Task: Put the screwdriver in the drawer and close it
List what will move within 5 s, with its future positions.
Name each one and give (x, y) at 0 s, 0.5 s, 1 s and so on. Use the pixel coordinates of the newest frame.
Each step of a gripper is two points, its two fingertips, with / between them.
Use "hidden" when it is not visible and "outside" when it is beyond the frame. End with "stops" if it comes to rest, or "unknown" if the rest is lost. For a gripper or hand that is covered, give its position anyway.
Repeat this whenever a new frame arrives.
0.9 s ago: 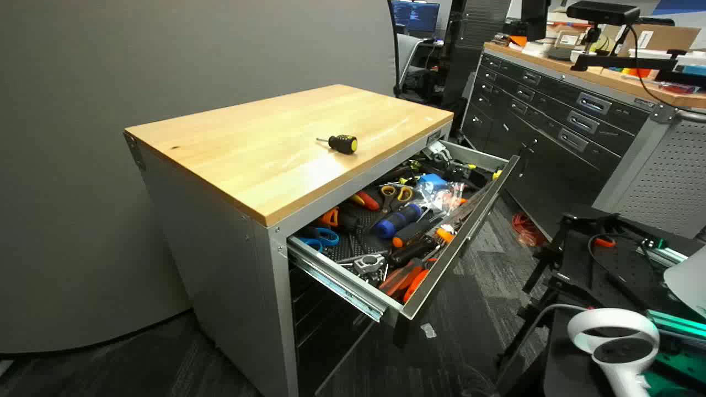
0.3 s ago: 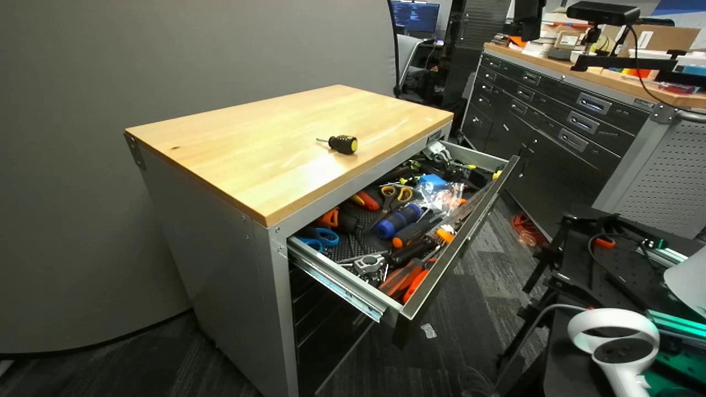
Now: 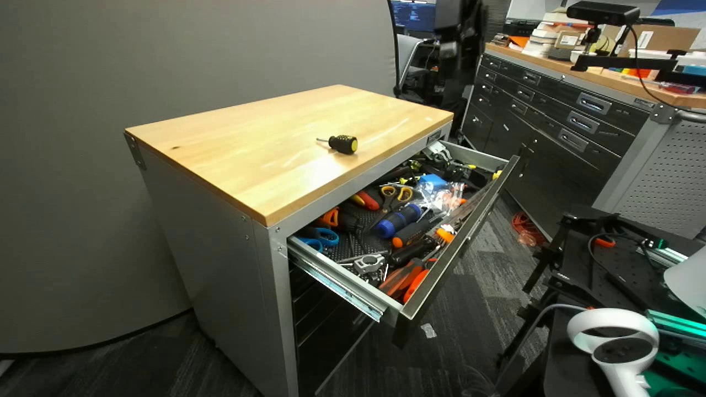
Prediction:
stubby black and yellow screwdriver: (341, 143) (341, 143) (341, 143) (344, 143) (351, 140) (409, 143) (410, 186) stops
gripper: (465, 86)/(448, 82) (381, 141)/(357, 158) (361, 118)/(335, 138) (361, 149)/(347, 159) (368, 145)/(355, 152) (439, 136)/(422, 147) (539, 144)/(511, 169) (553, 195)/(537, 212) (490, 196)/(489, 197) (424, 187)/(423, 187) (399, 176)/(398, 177)

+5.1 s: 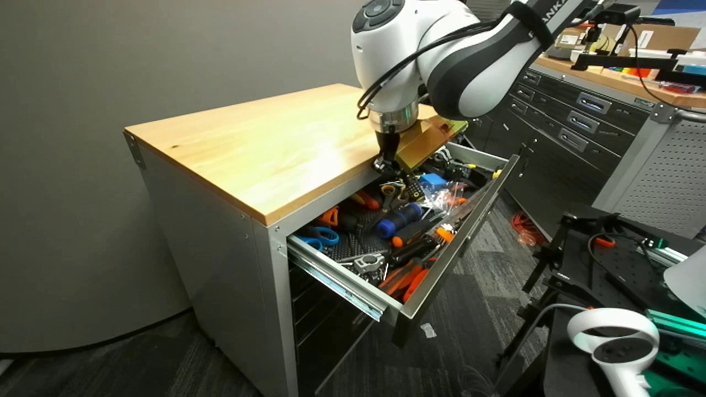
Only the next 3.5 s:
metal drawer full of tools: (404, 229) (404, 229) (404, 229) (404, 229) (394, 226) (380, 221) (366, 215) (353, 209)
gripper: (401, 176)/(401, 176) (412, 172)/(412, 173) (434, 173)/(431, 176) (506, 206)/(505, 207) (495, 224)/(495, 224) (473, 228)/(472, 229) (420, 208)/(419, 208) (384, 202)/(383, 202)

